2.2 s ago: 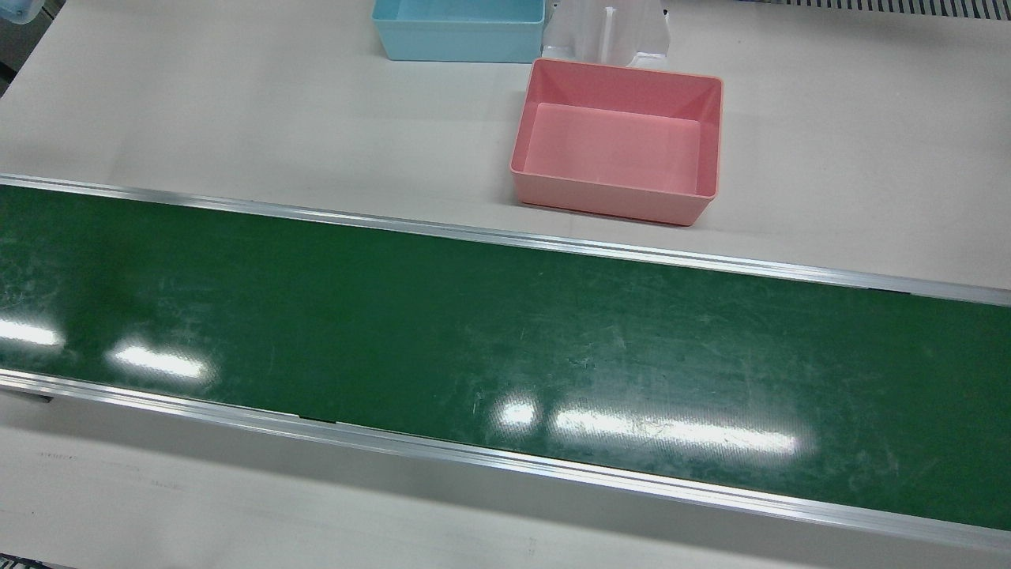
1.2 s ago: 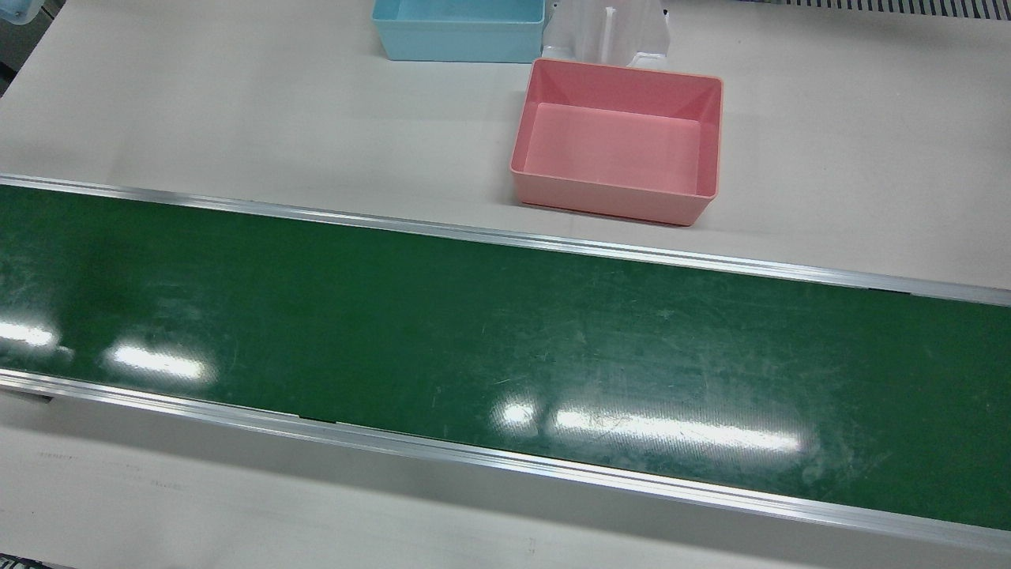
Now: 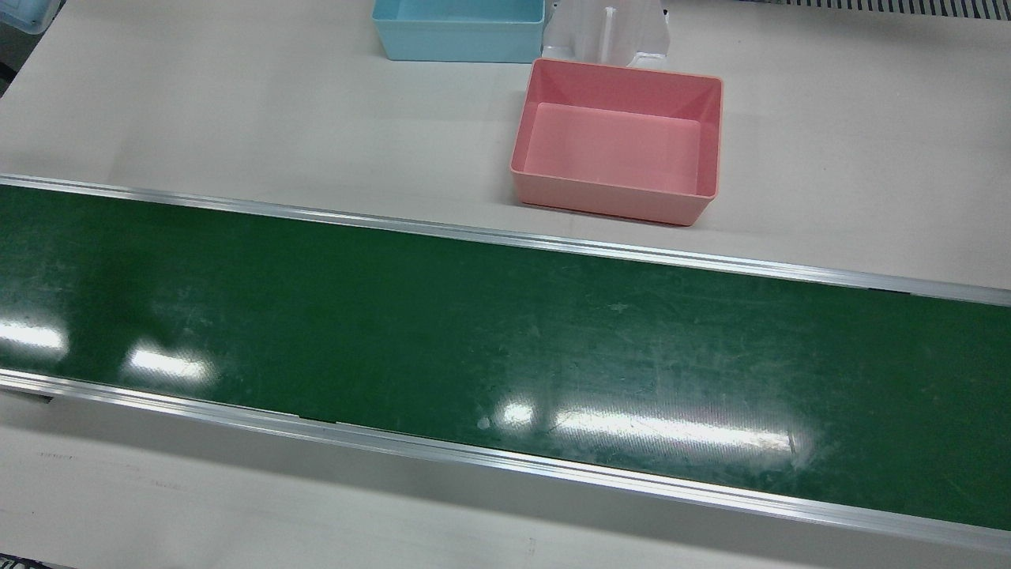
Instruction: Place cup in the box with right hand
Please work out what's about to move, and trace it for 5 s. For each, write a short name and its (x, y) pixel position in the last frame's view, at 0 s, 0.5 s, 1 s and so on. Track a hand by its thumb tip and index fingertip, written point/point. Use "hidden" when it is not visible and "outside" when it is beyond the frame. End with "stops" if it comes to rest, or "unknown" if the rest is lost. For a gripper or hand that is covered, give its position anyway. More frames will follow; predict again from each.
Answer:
light blue plastic cup: hidden hidden hidden hidden hidden hidden (1004, 412) (995, 406) (986, 400) (976, 392) (962, 387)

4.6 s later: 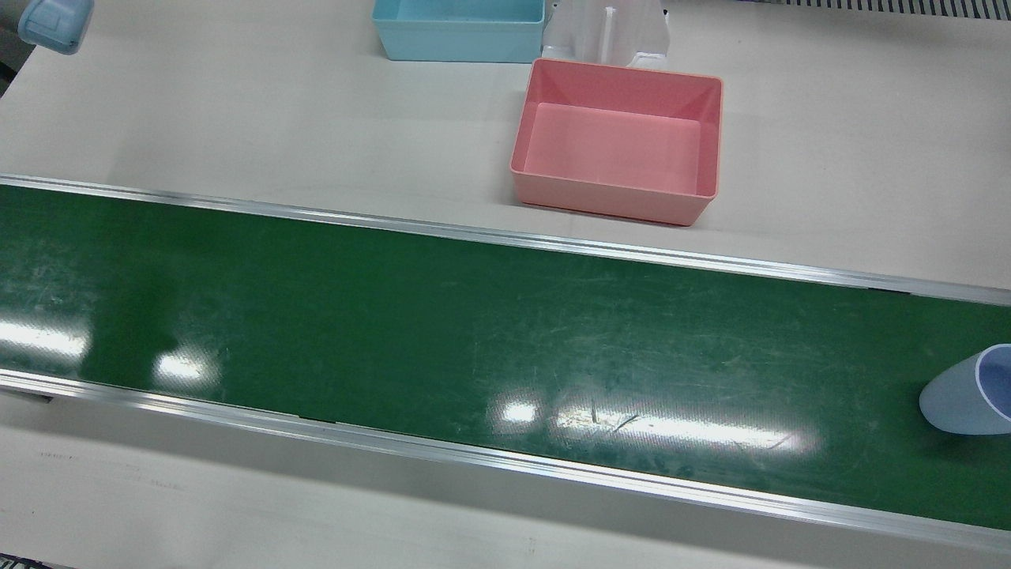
light blue plastic cup: (975, 390) (960, 387) (945, 383) (920, 380) (897, 377) (874, 374) (852, 371) (829, 367) (806, 364) (783, 361) (759, 357)

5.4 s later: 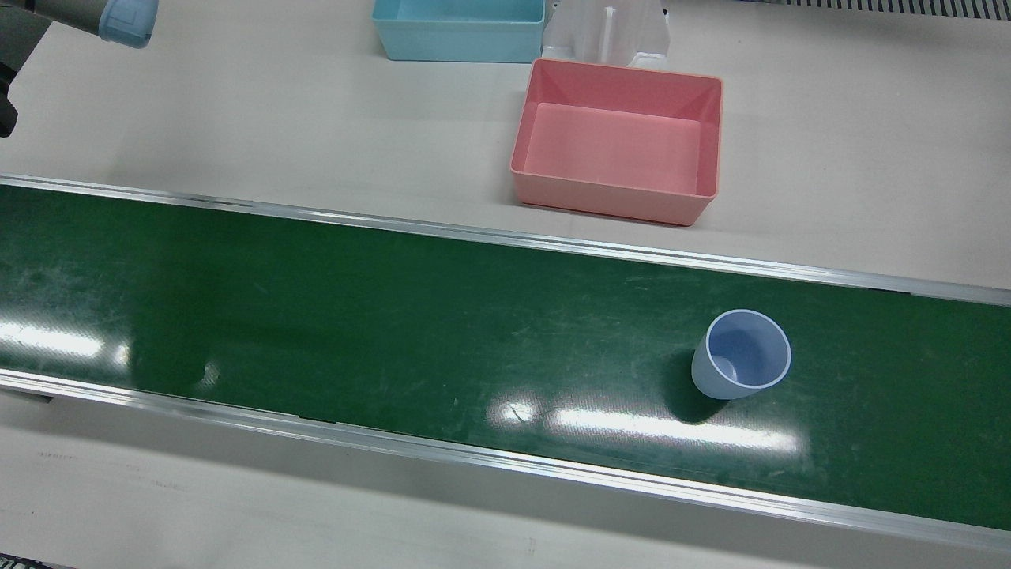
light blue plastic cup: (741, 354) (718, 351) (695, 347) (672, 345) (649, 342) (626, 339) (604, 335) (581, 332) (557, 329) (534, 326) (512, 323)
five-fingered robot hand: outside outside (87, 205)/(3, 340) (112, 191)/(29, 333) (137, 177)/(55, 326) (161, 171)/(78, 323) (180, 183)/(96, 330) (199, 192)/(115, 334) (217, 198)/(137, 335) (236, 203)/(159, 337) (244, 206)/(170, 338)

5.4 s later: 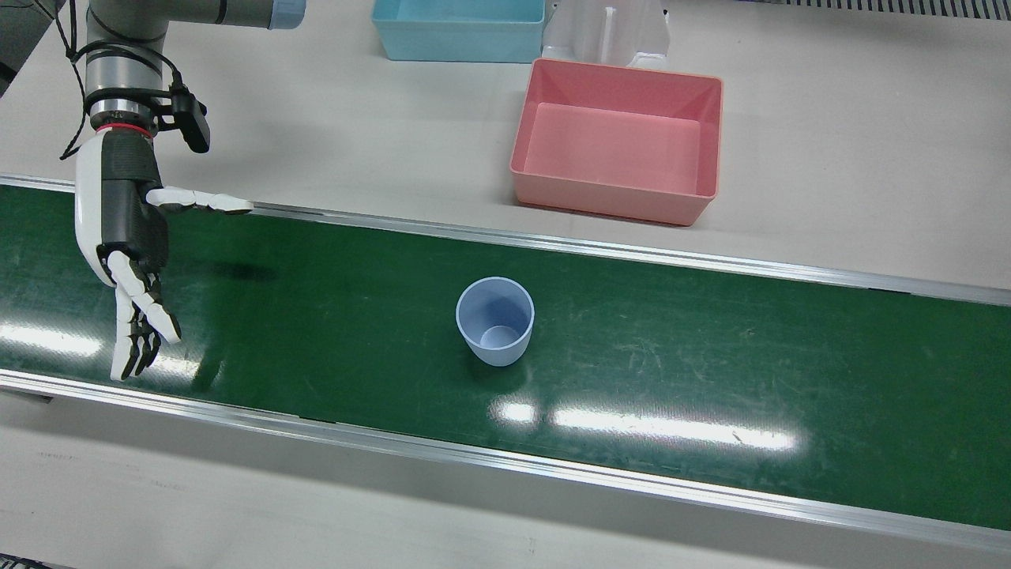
light blue plastic cup: (494, 321) (473, 318) (451, 315) (429, 313) (407, 310) (389, 308) (370, 305) (351, 302) (332, 299) (313, 297) (294, 294)
five-fingered robot hand: (250, 207)/(177, 340) (267, 214)/(196, 345) (284, 221)/(215, 351) (299, 226)/(231, 356) (300, 229)/(233, 358) (303, 230)/(238, 360) (307, 231)/(242, 361) (308, 235)/(244, 362) (309, 238)/(246, 363) stops

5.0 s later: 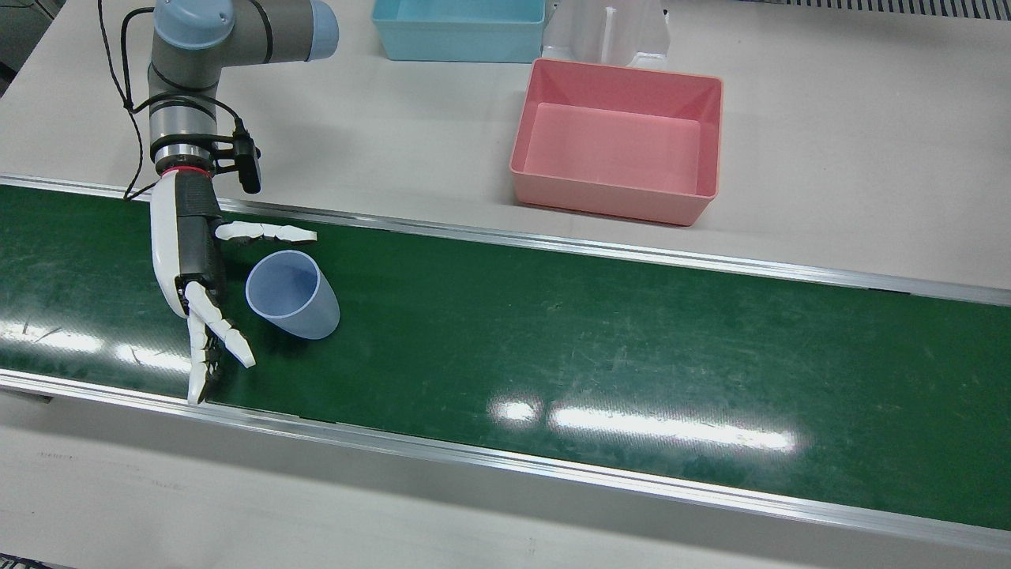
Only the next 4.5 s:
light blue plastic cup: (292, 294) (273, 291) (290, 269) (314, 243) (339, 215) (447, 92) (513, 70) (571, 66) (585, 86) (584, 106)
five-fingered robot hand: (314, 236)/(253, 364) (314, 240)/(254, 366) (334, 221)/(294, 334) (357, 198)/(341, 295) (382, 174)/(390, 255) (482, 44)/(515, 132) (543, 22)/(579, 111) (597, 21)/(631, 109) (609, 22)/(643, 107) (607, 24)/(641, 106)

